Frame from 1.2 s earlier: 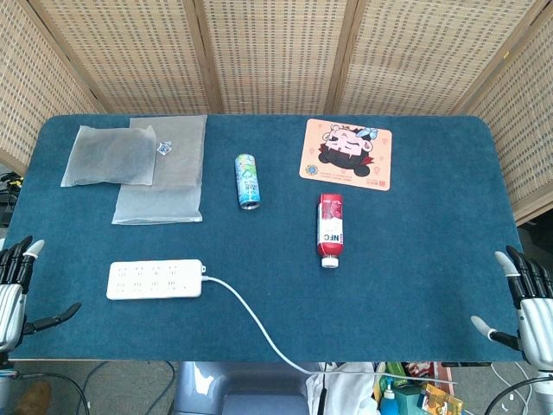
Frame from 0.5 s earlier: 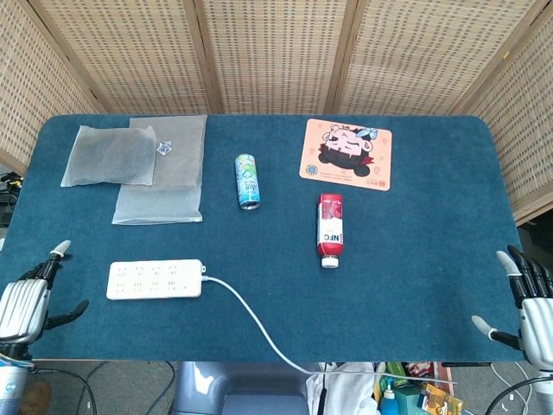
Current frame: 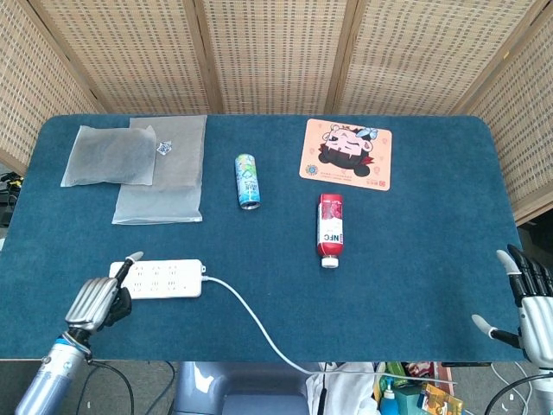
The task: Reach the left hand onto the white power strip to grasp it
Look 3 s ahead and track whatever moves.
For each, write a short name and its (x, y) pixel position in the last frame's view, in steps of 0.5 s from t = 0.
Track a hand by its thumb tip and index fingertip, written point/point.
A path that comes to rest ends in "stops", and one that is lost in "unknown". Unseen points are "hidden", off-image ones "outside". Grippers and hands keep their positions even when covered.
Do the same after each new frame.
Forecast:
left robot hand: (125, 290)/(142, 253) (154, 287)/(172, 266) (166, 285)/(183, 273) (169, 286)/(185, 275) (168, 288)/(185, 277) (117, 264)/(135, 227) (83, 286)/(52, 231)

